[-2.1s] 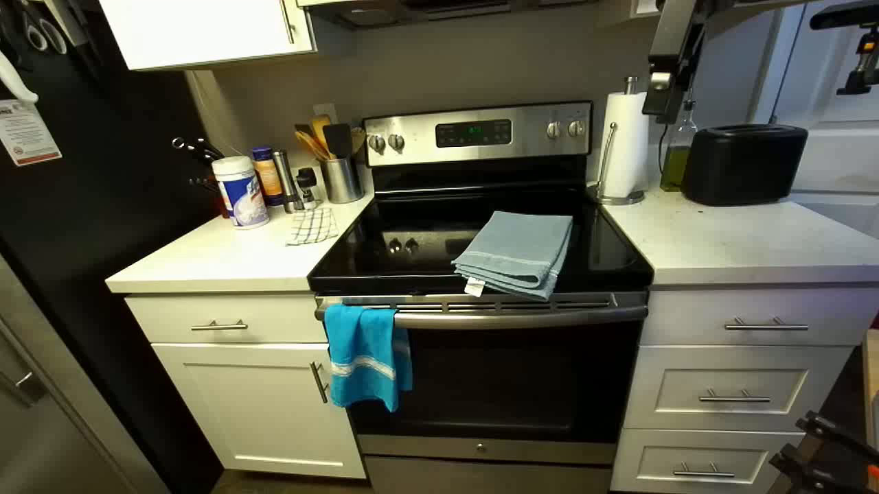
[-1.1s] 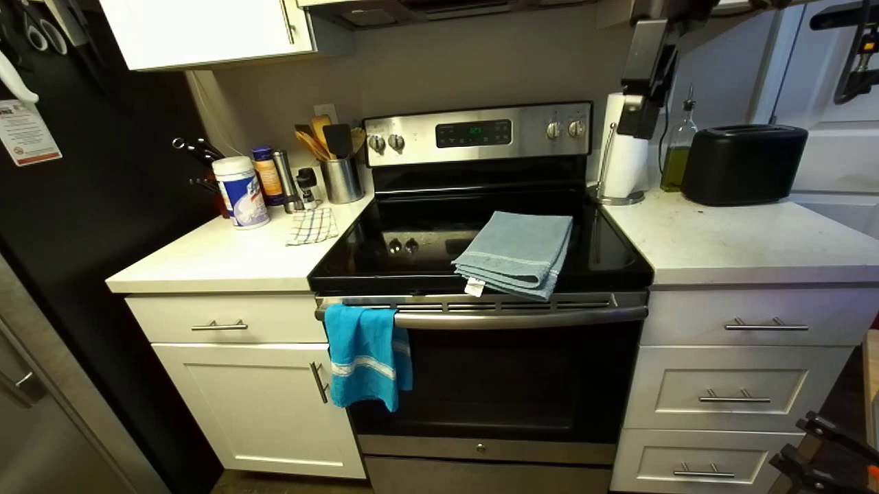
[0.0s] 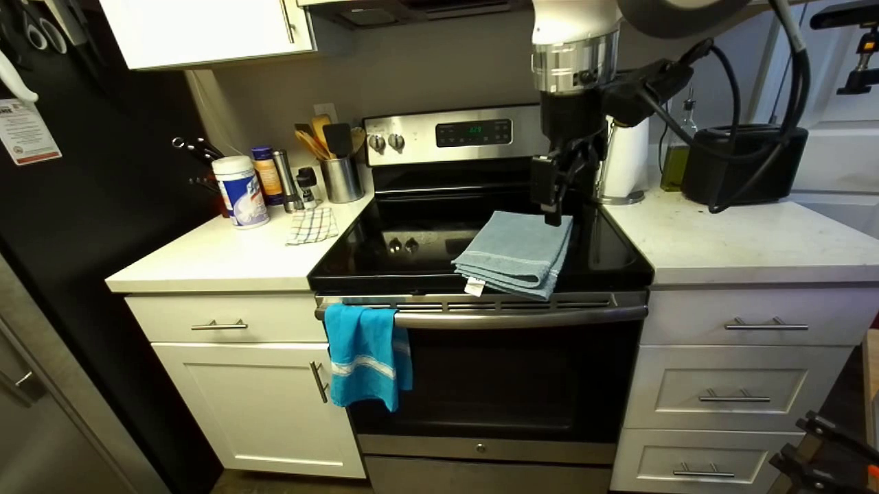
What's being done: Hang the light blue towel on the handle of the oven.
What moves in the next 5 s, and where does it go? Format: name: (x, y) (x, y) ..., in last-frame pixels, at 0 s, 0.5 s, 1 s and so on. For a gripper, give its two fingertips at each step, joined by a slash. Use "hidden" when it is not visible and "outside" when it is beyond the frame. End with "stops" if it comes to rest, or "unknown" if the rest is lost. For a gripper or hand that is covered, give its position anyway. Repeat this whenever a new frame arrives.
gripper: (586, 194)/(554, 222) (582, 216)/(556, 255) (549, 229)/(535, 273) (540, 229)/(528, 273) (541, 228)/(527, 272) (541, 242)/(520, 286) (532, 253)/(512, 295) (527, 238)/(513, 279) stops

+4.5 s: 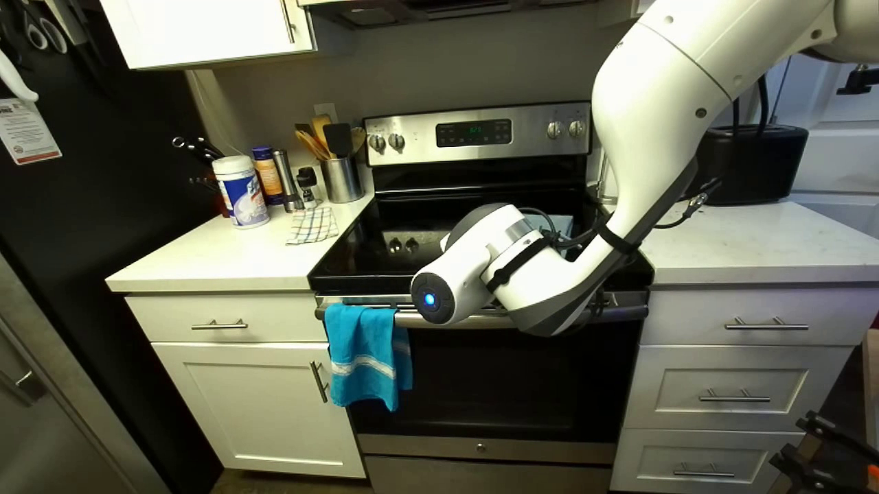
light blue towel: (518, 254) (518, 254) (518, 254) (517, 253) (517, 253) (516, 252) (516, 250) (516, 249) (532, 224) (550, 194) (568, 166)
gripper: (519, 240)/(509, 279) (521, 237)/(512, 276) (526, 228)/(517, 267) (526, 224)/(518, 257) (523, 234)/(520, 248) (520, 241)/(520, 243) (523, 227)/(522, 229) (551, 180)/(550, 183) (581, 123)/(579, 126) (596, 73)/(593, 76) (614, 41)/(611, 44)

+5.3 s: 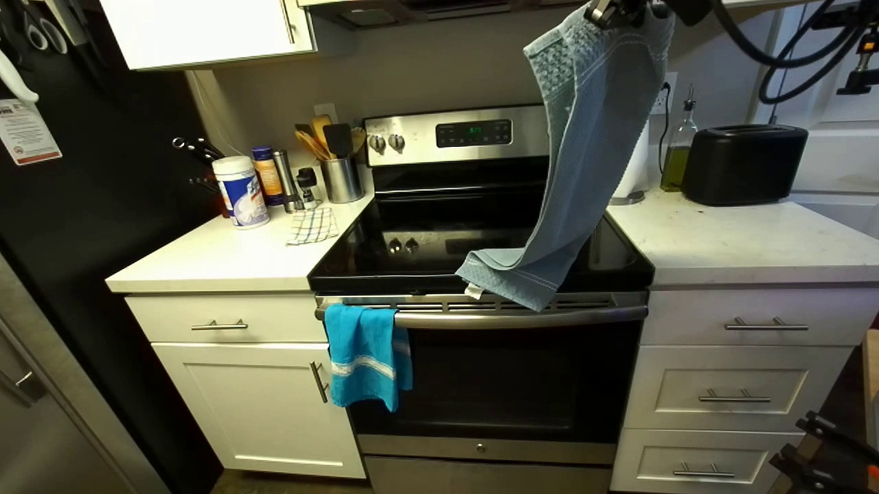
light blue towel: (586, 145) (611, 140) (642, 144) (672, 149) (657, 164) (652, 176) (634, 174) (581, 186) (594, 169) (602, 162) (574, 162)
gripper: (638, 12)/(635, 16) outside outside outside outside outside outside outside outside outside outside

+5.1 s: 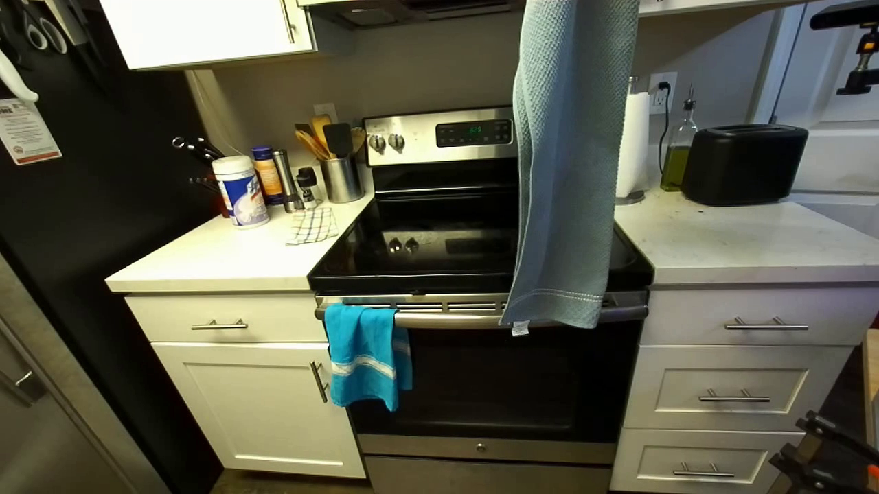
light blue towel: (570, 162) (581, 151) (566, 151) (565, 152) (559, 156) (550, 168) (548, 181) (542, 193) (533, 206) (523, 223) (512, 235)
gripper: outside outside outside outside outside outside outside (550, 7)/(547, 9) (537, 37)/(534, 39) (507, 62)/(505, 64) (471, 81)/(469, 83)

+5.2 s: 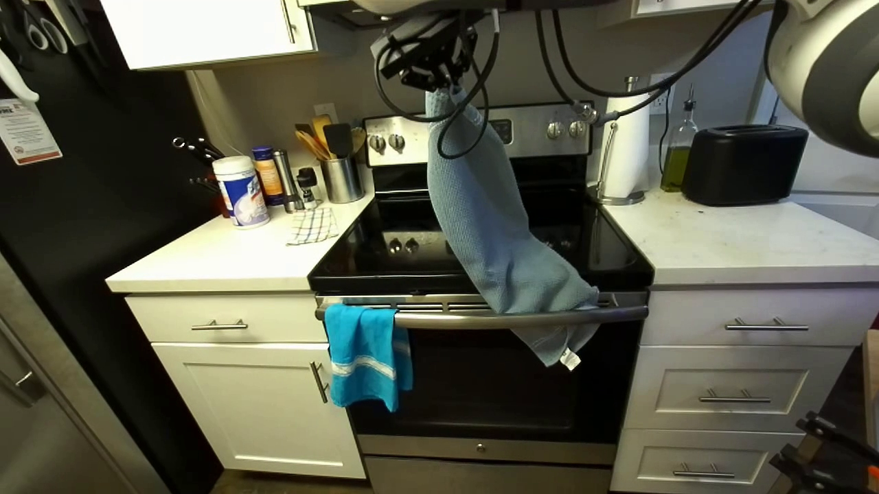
light blue towel: (508, 240) (497, 258) (492, 272) (486, 268) (479, 262) (481, 255) (489, 242) (493, 226) (494, 201) (488, 185) (481, 194)
gripper: (461, 93)/(459, 95) (434, 130)/(431, 131) (422, 168)/(420, 169) (419, 159)/(416, 160) (414, 153)/(411, 155) (431, 146)/(428, 148) (463, 124)/(460, 127) (465, 94)/(462, 97) (474, 51)/(470, 54) (487, 13)/(483, 15) (492, 18)/(488, 20)

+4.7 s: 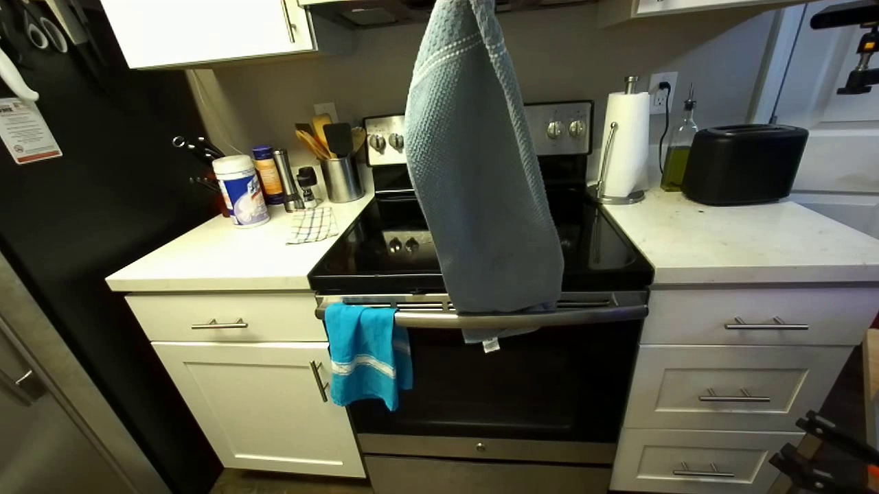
light blue towel: (482, 182) (481, 204) (481, 235) (483, 241) (490, 249) (498, 266) (488, 278) (478, 291) (470, 305) (470, 329) (471, 352)
gripper: (491, 8)/(487, 10) (489, 46)/(485, 47) (483, 89)/(479, 90) (482, 93)/(479, 94) (494, 106)/(491, 107) (500, 122)/(497, 123) (499, 140)/(496, 142) (487, 158)/(485, 160) (441, 192)/(439, 194) (421, 283)/(420, 286) (469, 376)/(468, 379)

